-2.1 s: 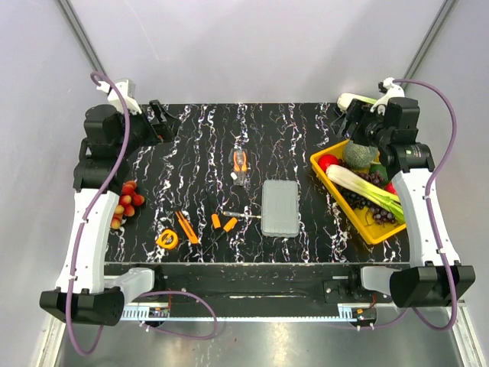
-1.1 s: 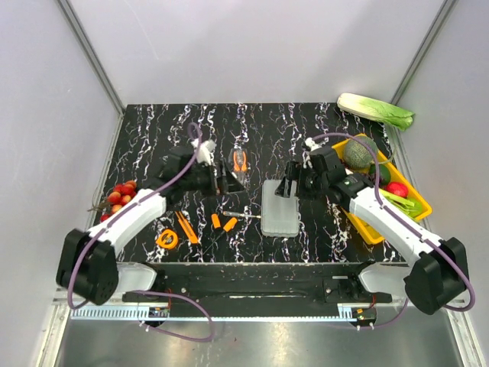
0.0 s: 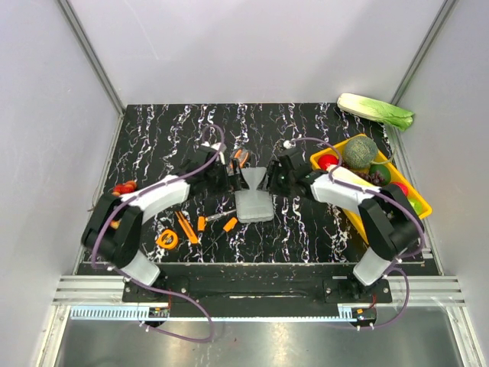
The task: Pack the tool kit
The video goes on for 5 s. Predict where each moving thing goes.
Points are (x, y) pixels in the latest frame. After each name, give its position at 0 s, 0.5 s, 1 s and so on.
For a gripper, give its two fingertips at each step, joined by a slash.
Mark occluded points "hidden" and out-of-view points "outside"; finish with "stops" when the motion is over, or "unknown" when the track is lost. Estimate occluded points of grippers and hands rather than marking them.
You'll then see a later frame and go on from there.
robot's left gripper: (228, 191)/(248, 187) (214, 190)/(235, 185) (229, 186)/(248, 182) (229, 189)/(246, 186) (232, 191)/(243, 188) (232, 191)/(243, 188) (231, 191)/(241, 188) stops
robot's right gripper: (259, 188)/(270, 191) (261, 182)/(274, 185) (268, 182)/(272, 183) (267, 184)/(271, 185) (265, 185)/(269, 185) (266, 185)/(266, 185) (269, 185)/(269, 185) (298, 194)/(298, 194) (268, 183)/(277, 184) (262, 188)/(268, 188) (265, 186)/(269, 187)

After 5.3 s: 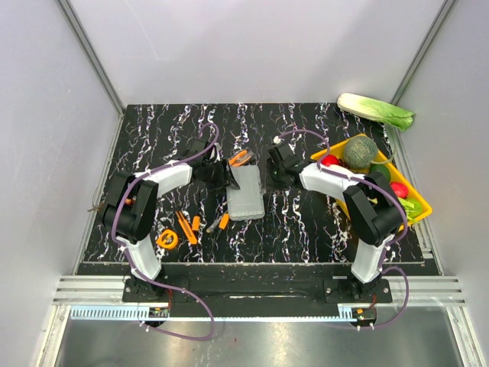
grey plastic tool case: (245, 193) (245, 193) (260, 189) (269, 191) (266, 192) (261, 193) (265, 196) stops
robot's left gripper: (228, 193)/(238, 189) (228, 192)/(238, 188) (224, 179)/(244, 173) (246, 175)/(264, 171) (250, 177)/(268, 174) (233, 183)/(255, 181) (226, 187)/(244, 185) (230, 191)/(243, 190) (177, 147)/(203, 140) (147, 160)/(175, 151) (148, 169)/(176, 161)
robot's right gripper: (264, 186)/(268, 187) (265, 188)/(265, 188) (272, 178)/(272, 178) (279, 179)/(279, 179) (283, 171)/(283, 171) (292, 179)/(292, 179) (310, 181)/(312, 181) (291, 177)/(301, 179) (235, 205)/(247, 202) (214, 228)/(226, 223) (222, 230)/(231, 226)

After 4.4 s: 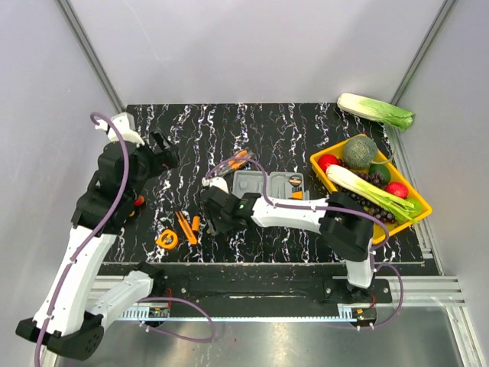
orange-handled screwdriver: (225, 232) (225, 232) hidden (252, 190) (253, 194) (254, 197) (255, 196) (254, 196) (256, 197) stops
robot's left gripper: (148, 155)/(176, 146) (148, 168)/(176, 160) (148, 171)/(176, 162) (161, 165)/(188, 157) (186, 167)/(211, 162) (190, 168)/(214, 164) (191, 167)/(215, 163) (193, 166)/(216, 162) (195, 168)/(218, 164) (207, 170)/(227, 166) (222, 193)/(236, 188)
robot's right gripper: (212, 228)/(225, 222) (220, 230)/(231, 226) (226, 225)/(227, 225) (246, 177)/(246, 177) (256, 183)/(257, 183) (257, 187)/(257, 187) (258, 185)/(258, 185) (256, 187)/(257, 187) (255, 190)/(262, 190) (257, 184)/(262, 185) (259, 190)/(263, 190)

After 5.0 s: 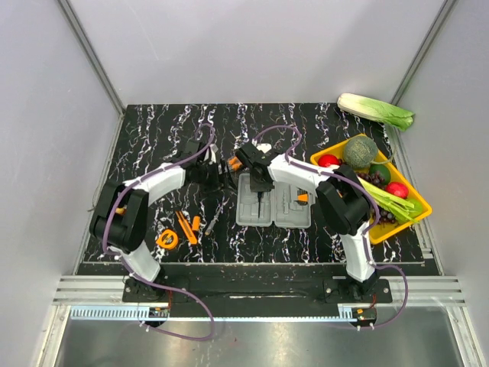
orange-handled screwdriver: (260, 198) (261, 198) (261, 198) (261, 198) (261, 198) (261, 198) (260, 198) (258, 198) (258, 190) stops
robot's left gripper: (222, 194)/(237, 190) (231, 202)/(244, 198) (231, 185)/(244, 181) (246, 177)/(257, 174) (256, 182)/(264, 181) (258, 186)/(263, 185) (259, 186)/(263, 185) (258, 185)/(262, 185) (256, 165)/(263, 164) (196, 164)/(214, 158) (164, 204)/(185, 193)
robot's right gripper: (259, 191)/(263, 190) (260, 191)/(263, 191) (258, 186)/(264, 186) (265, 202)/(268, 202) (259, 207)/(262, 207) (260, 210)/(260, 210) (260, 211)/(260, 211) (256, 211)/(256, 211) (254, 195)/(255, 195) (259, 195)/(267, 195) (259, 208)/(260, 208)

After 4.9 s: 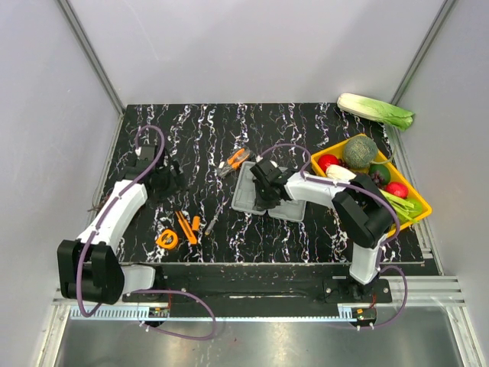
orange-handled screwdriver: (198, 212) (198, 212) (198, 212) (199, 211) (209, 206) (249, 189) (268, 197) stops
robot's left gripper: (166, 200)/(187, 189) (166, 208)/(186, 198) (188, 209)/(202, 204) (197, 215)/(204, 213) (203, 209)/(204, 209) (253, 189)/(254, 189) (269, 200)/(271, 199) (270, 199)/(272, 199) (268, 200)/(275, 198) (266, 192)/(272, 191) (265, 200)/(267, 200)
robot's right gripper: (259, 208)/(260, 208) (268, 216)/(269, 216) (265, 196)/(266, 196) (270, 192)/(271, 192) (275, 193)/(276, 193) (292, 198)/(293, 199) (298, 203)/(299, 203) (299, 204)/(300, 204) (299, 204)/(300, 204) (294, 196)/(296, 197) (274, 179)/(274, 180)

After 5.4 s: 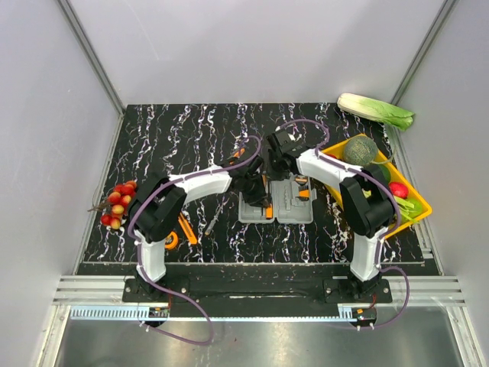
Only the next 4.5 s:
robot's left gripper: (267, 206)/(269, 205) (268, 207)/(269, 207) (268, 207)/(269, 207) (266, 209)/(270, 207) (268, 208)/(269, 207) (268, 208)/(269, 208) (264, 207)/(270, 204) (237, 182)/(252, 180) (204, 211)/(219, 212) (209, 218)/(214, 219)
robot's right gripper: (269, 179)/(269, 179) (268, 180)/(268, 180) (269, 180)/(269, 180) (270, 175)/(270, 175) (271, 179)/(271, 179) (271, 180)/(271, 180) (271, 178)/(271, 178) (277, 157)/(283, 159) (282, 171)/(291, 173) (290, 181)/(300, 184)

